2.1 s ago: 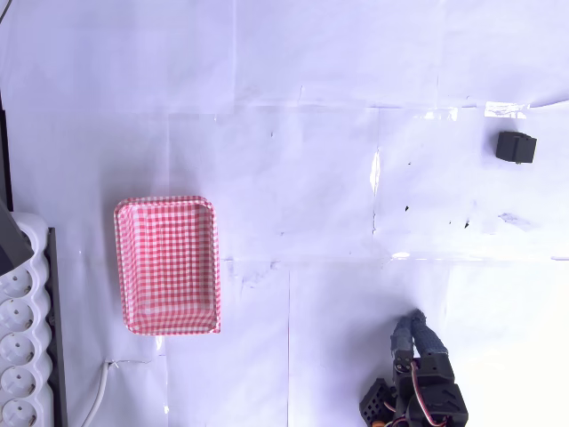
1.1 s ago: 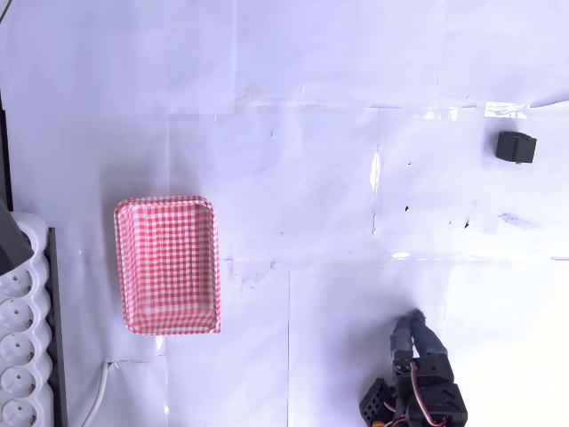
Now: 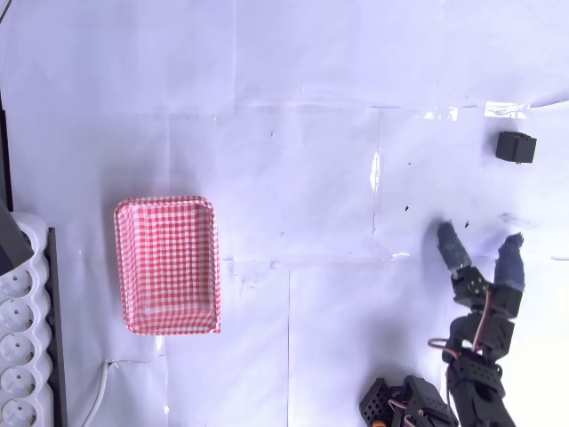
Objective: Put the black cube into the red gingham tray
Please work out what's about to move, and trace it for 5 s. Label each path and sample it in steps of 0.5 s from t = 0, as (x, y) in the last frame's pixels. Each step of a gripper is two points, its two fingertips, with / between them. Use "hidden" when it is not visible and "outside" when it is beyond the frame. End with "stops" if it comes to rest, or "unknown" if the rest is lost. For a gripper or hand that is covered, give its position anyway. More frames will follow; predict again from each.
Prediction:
black cube: (516, 148) (516, 148) (516, 148) (516, 148) (516, 148) (516, 148) (517, 148) (526, 147) (528, 146) (482, 164) (348, 234)
robot gripper with blue-wrapped fingers: (445, 224)/(517, 236) (458, 189)/(529, 203) (466, 159)/(537, 170) (463, 148)/(545, 156) (467, 138)/(547, 146) (471, 129)/(549, 137) (480, 120)/(551, 130) (504, 118)/(550, 129) (507, 118)/(547, 128) (455, 147)/(491, 154) (326, 230)/(359, 214)

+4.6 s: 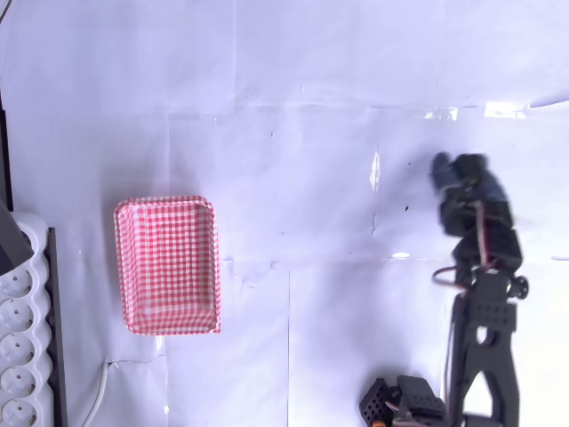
black cube: (470, 169) (317, 250) (184, 308) (165, 287) (159, 262) (154, 240) stops
robot gripper with blue-wrapped fingers: (442, 155)/(477, 160) (297, 249)/(329, 228) (172, 318)/(199, 276) (156, 299)/(178, 258) (143, 315)/(176, 263) (183, 329)/(223, 275) (394, 303)/(412, 291) (412, 299)/(426, 294) (405, 317)/(419, 311) (402, 320)/(416, 314) (402, 320)/(416, 314)

